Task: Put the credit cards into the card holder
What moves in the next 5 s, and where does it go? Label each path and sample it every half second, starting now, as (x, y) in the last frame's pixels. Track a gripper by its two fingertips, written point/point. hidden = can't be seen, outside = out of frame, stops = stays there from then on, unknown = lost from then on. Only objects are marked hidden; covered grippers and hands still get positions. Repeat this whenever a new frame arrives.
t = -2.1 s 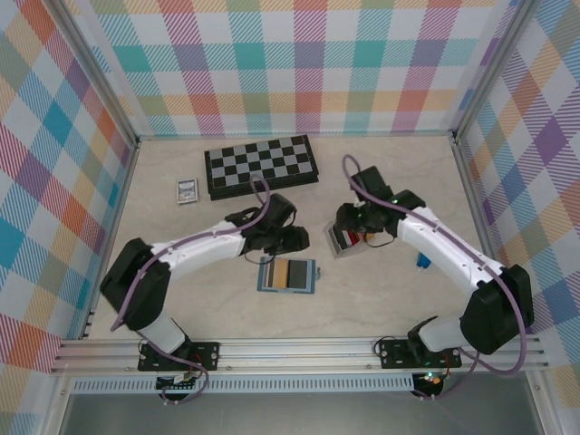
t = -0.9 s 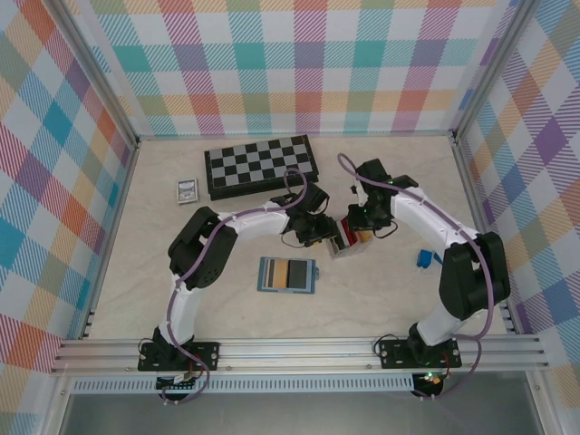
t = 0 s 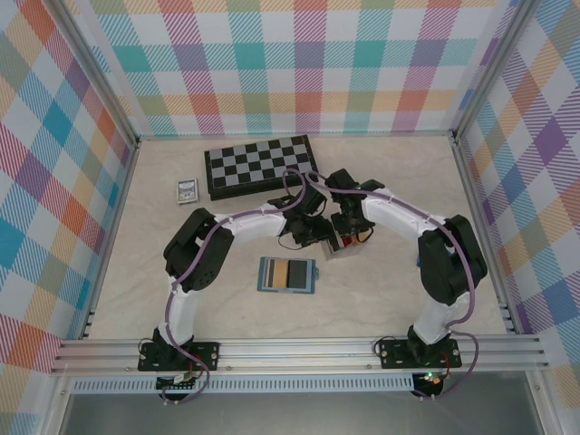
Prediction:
red credit card: (346, 233) (346, 233) (346, 232) (345, 227) (339, 214) (326, 205) (318, 202) (317, 203) (314, 234) (314, 268) (312, 268)
robot's left gripper: (318, 241)/(329, 238) (318, 241)/(329, 238) (318, 241)/(329, 238) (315, 243)/(329, 238) (304, 226)/(322, 217) (315, 207)/(323, 194) (319, 201)/(319, 201) (318, 199)/(318, 199) (266, 244)/(282, 233) (249, 271)/(267, 264) (253, 274)/(267, 269)
robot's right gripper: (346, 231)/(355, 228) (349, 228)/(353, 226) (351, 226)/(351, 226) (348, 220)/(348, 220) (347, 212)/(347, 212) (332, 203)/(332, 203) (329, 204)/(329, 204) (323, 201)/(324, 201) (319, 234)/(319, 234) (317, 266)/(317, 266) (315, 268)/(315, 268)

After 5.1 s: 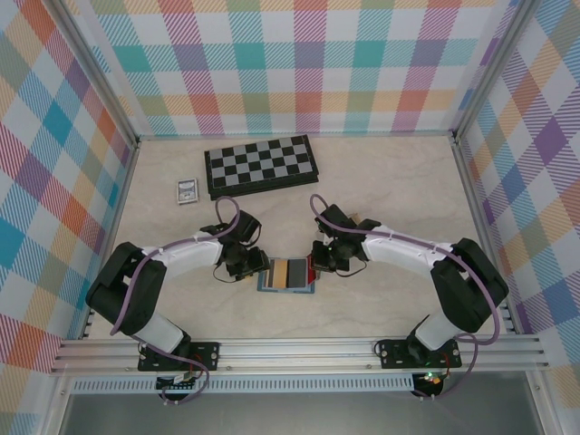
blue card holder wallet: (286, 275) (287, 275) (292, 276) (296, 276) stops
red credit card: (311, 268) (304, 258) (303, 260) (301, 261) (299, 263) (317, 256) (311, 266) (306, 270) (302, 274) (298, 276) (291, 274)
robot's left gripper: (253, 275)/(266, 270) (255, 274)/(264, 271) (259, 274)/(266, 271) (260, 274)/(267, 271) (272, 274)/(278, 272) (272, 273)/(278, 271) (266, 267)/(279, 262) (271, 274)/(281, 270) stops
robot's right gripper: (314, 267)/(314, 267) (307, 258)/(307, 258) (303, 259)/(303, 259) (302, 260)/(302, 260) (303, 260)/(303, 260) (318, 254)/(318, 254) (314, 264)/(314, 264) (309, 271)/(309, 271) (310, 276)/(310, 276) (304, 277)/(304, 277) (297, 274)/(299, 274)

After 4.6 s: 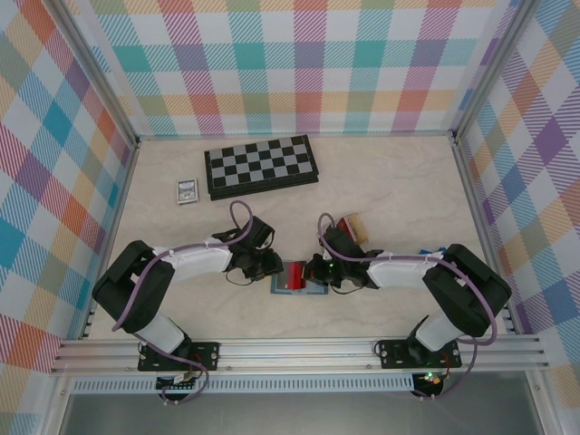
robot's left gripper: (273, 274)/(280, 271) (273, 274)/(280, 271) (275, 274)/(282, 272) (275, 273)/(281, 270) (261, 269)/(271, 266) (255, 257)/(266, 250) (282, 240)/(295, 233) (289, 241)/(302, 234) (288, 247)/(301, 240) (284, 251)/(297, 244) (283, 250)/(296, 243)
robot's right gripper: (304, 276)/(304, 276) (295, 274)/(298, 275) (300, 275)/(304, 276) (296, 277)/(299, 277) (308, 266)/(318, 267) (335, 239)/(349, 241) (344, 229)/(355, 230) (343, 231)/(352, 230) (332, 239)/(341, 236) (330, 238)/(339, 233) (334, 236)/(344, 231)

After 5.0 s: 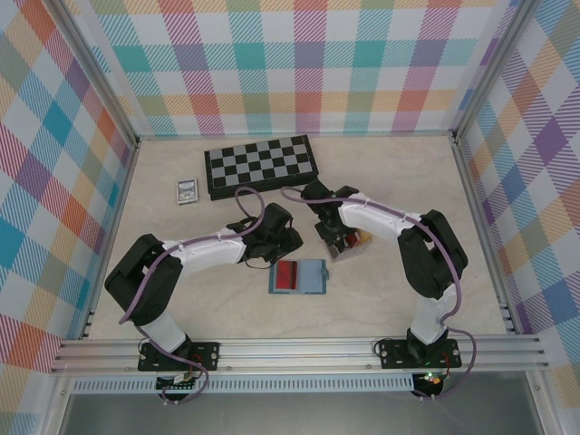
black credit card: (337, 241) (339, 240) (338, 238) (337, 236) (335, 225) (328, 213) (324, 210) (321, 217) (288, 262) (286, 266) (289, 269)
robot's left gripper: (283, 250)/(296, 243) (282, 251)/(295, 243) (281, 251)/(294, 243) (280, 253)/(293, 245) (282, 247)/(296, 238) (303, 221)/(312, 208) (315, 210)/(317, 206) (313, 209)/(313, 209) (282, 254)/(282, 254) (280, 259)/(280, 259) (286, 260)/(286, 260)
robot's right gripper: (334, 236)/(344, 231) (337, 233)/(344, 230) (339, 231)/(344, 228) (340, 228)/(340, 228) (338, 222)/(338, 222) (339, 206)/(339, 206) (329, 203)/(329, 203) (332, 213)/(336, 215) (316, 268)/(336, 271) (313, 272)/(333, 274) (322, 272)/(328, 273)

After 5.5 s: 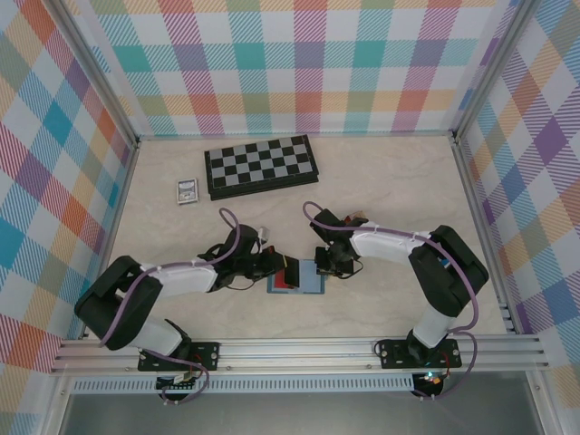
black credit card: (292, 271) (293, 271) (295, 272) (299, 275) (306, 276) (306, 276) (306, 276) (306, 276) (306, 276) hidden hidden
robot's left gripper: (285, 265)/(285, 265) (285, 264)/(285, 264) (288, 268)/(288, 268) (288, 271)/(288, 271) (299, 271)/(299, 271) (298, 272)/(303, 271) (271, 271)/(289, 267) (267, 276)/(284, 271) (284, 264)/(294, 260) (301, 268)/(310, 264) (301, 270)/(309, 267)

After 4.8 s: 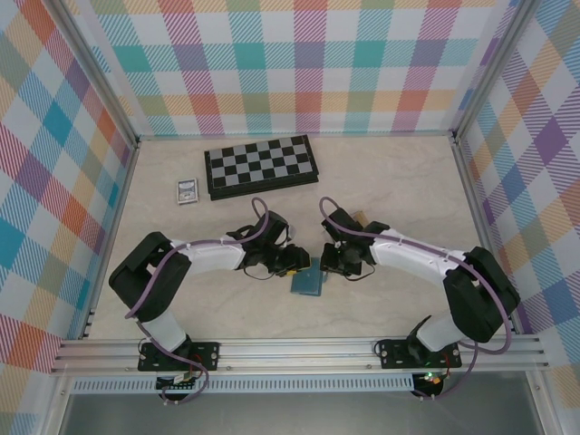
robot's left gripper: (301, 270)/(309, 267) (301, 270)/(309, 267) (301, 270)/(310, 267) (301, 270)/(310, 267) (290, 261)/(302, 258) (286, 254)/(300, 251) (286, 264)/(299, 260) (286, 279)/(299, 276) (288, 279)/(300, 276) (293, 278)/(302, 276) (296, 277)/(303, 276)
robot's right gripper: (325, 268)/(332, 269) (326, 272)/(333, 274) (324, 275)/(334, 277) (331, 277)/(332, 277) (331, 275)/(331, 275) (331, 270)/(331, 270) (330, 270)/(330, 270) (326, 271)/(327, 271) (318, 272)/(319, 272) (312, 274)/(314, 275) (311, 274)/(312, 274)

